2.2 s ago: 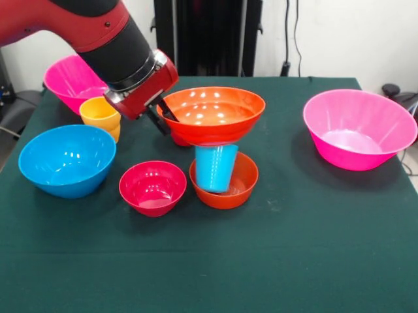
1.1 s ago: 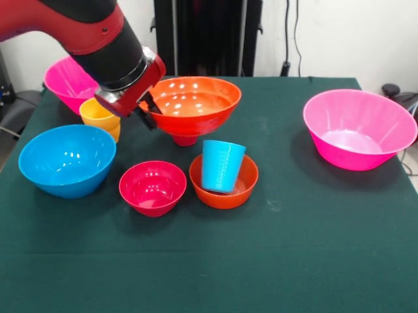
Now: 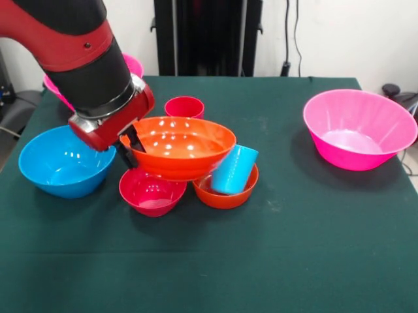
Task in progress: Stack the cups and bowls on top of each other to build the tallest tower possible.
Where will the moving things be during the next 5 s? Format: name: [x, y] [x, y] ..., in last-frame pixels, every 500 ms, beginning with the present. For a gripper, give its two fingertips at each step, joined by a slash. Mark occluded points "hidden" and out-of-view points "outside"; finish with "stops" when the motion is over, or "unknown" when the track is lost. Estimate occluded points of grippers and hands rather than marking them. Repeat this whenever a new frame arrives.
large orange bowl: [178, 148] [159, 166] [149, 170] [145, 171] [146, 169] [139, 177] [105, 216] [92, 241] stops
small red bowl: [153, 188] [153, 188] [153, 188] [152, 188] [151, 188] [149, 189] [141, 191] [148, 189] stops
gripper: [143, 160]/[143, 160] [124, 181]/[124, 181] [113, 183]/[113, 183] [117, 172]/[105, 183] [129, 163]/[108, 181] [134, 141]/[111, 158] [182, 90]/[154, 100] [253, 35]/[223, 40] [267, 23]/[237, 23] [246, 8]/[214, 6] outside

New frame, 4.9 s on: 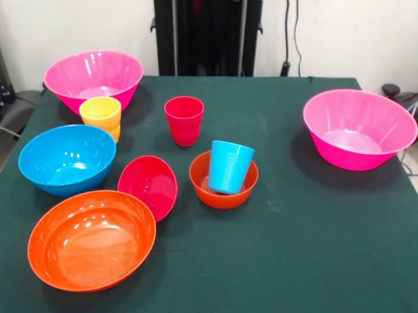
gripper: outside outside outside outside [232, 6]/[202, 4] [227, 49]/[200, 48] [224, 80]/[198, 80] [219, 102]/[194, 102] [220, 111]/[196, 112] [225, 115]/[201, 117] [210, 116]/[210, 116]

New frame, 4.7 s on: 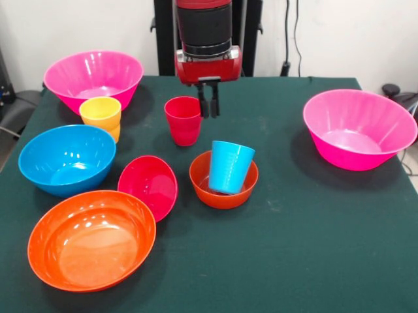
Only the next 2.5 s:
gripper: [219, 116]/[207, 117] [209, 116]/[209, 116] [215, 114]/[193, 114] [208, 113]/[185, 113] [211, 116]/[190, 116] [212, 116]/[190, 117]

